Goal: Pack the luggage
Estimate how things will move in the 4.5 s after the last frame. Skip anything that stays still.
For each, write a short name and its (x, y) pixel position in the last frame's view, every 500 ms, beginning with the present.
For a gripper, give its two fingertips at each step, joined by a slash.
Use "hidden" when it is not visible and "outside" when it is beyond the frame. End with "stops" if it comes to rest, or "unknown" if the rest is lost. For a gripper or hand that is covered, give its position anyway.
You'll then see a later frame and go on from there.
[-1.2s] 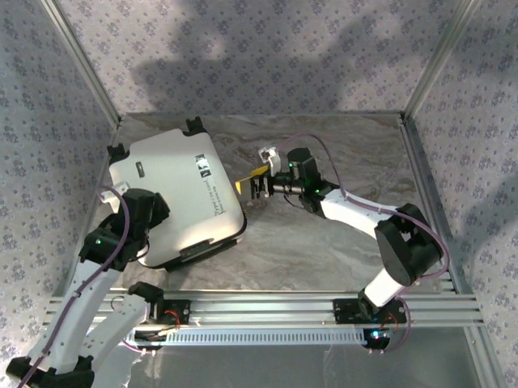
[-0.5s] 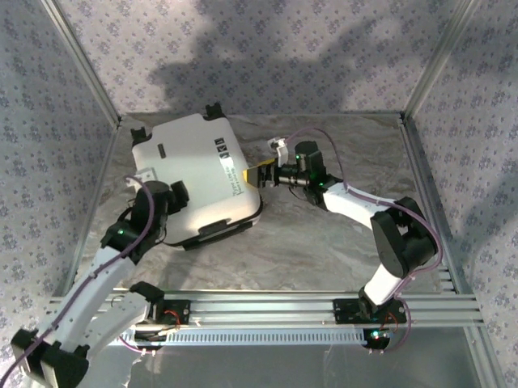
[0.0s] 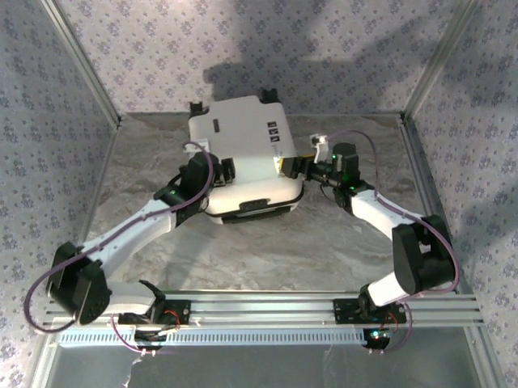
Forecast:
white hard-shell suitcase: (245, 158) (265, 153) (270, 152) stops
robot's left gripper: (200, 168)/(228, 164) (224, 152)/(251, 151) (203, 153)/(233, 153) (162, 157)/(195, 156) (127, 198)/(155, 188) (131, 198)/(158, 188) (148, 189)/(175, 187) stops
robot's right gripper: (279, 161)/(295, 159) (302, 159)/(320, 160) (333, 149)/(358, 153) (358, 153)/(389, 160) (367, 161)/(398, 171) (373, 169)/(404, 176) (366, 177)/(394, 184) (345, 187)/(372, 188) stops

